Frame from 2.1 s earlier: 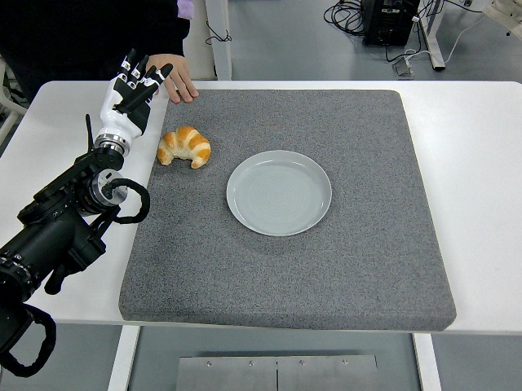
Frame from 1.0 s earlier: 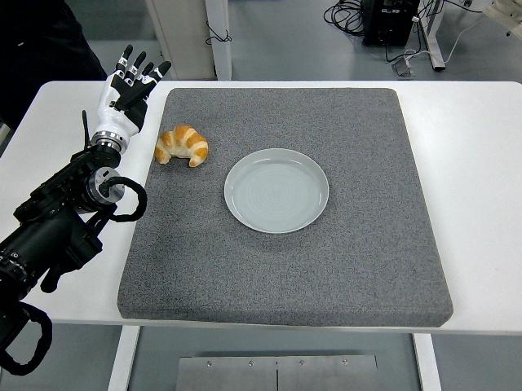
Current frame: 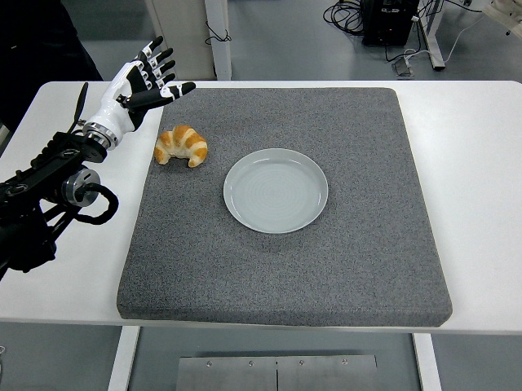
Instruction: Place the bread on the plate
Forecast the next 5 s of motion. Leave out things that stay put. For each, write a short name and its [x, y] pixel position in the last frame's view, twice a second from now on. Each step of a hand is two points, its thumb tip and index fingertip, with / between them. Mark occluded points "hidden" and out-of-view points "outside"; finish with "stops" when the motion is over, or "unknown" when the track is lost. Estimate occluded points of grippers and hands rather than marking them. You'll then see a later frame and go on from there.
croissant: [182, 145] [182, 145] [182, 145] [182, 145] [182, 145] [182, 145] [182, 145] [182, 145] [182, 145] [181, 144] [182, 120]
black and white robot hand: [194, 85]/[171, 50] [193, 111]/[175, 62] [190, 131]/[180, 71] [182, 145]/[185, 83] [176, 154]/[186, 93] [175, 159]/[188, 100] [183, 160]/[195, 106] [188, 160]/[200, 112] [190, 161]/[207, 123] [190, 159]/[205, 131] [191, 135]/[204, 109]

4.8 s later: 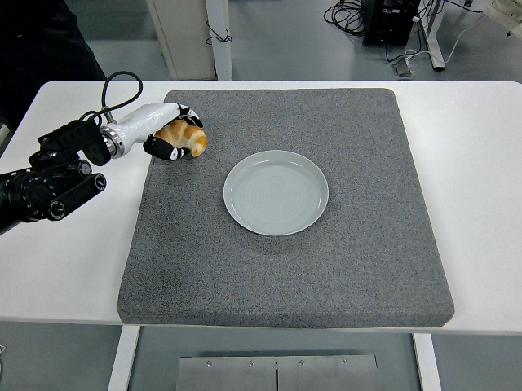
croissant: [180, 137] [184, 101] [187, 75] [220, 81] [257, 106] [281, 143] [280, 165] [272, 173] [269, 182] [273, 189] [275, 193]
black and white robot hand: [189, 152]/[202, 126] [193, 115]/[205, 89] [198, 90]/[209, 63] [231, 96]/[245, 69] [266, 122]/[285, 96] [287, 159]/[311, 137] [286, 178]/[310, 157] [277, 186]/[300, 165] [274, 193]/[297, 173] [278, 201]/[302, 179] [281, 207]/[309, 179]

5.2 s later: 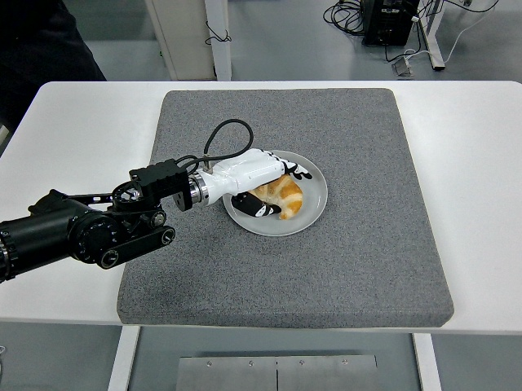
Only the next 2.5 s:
black and white robot hand: [281, 209]/[311, 178] [270, 208]/[303, 154] [279, 143]/[290, 77] [258, 84]/[240, 29] [233, 69]/[203, 30] [209, 53]/[175, 28]

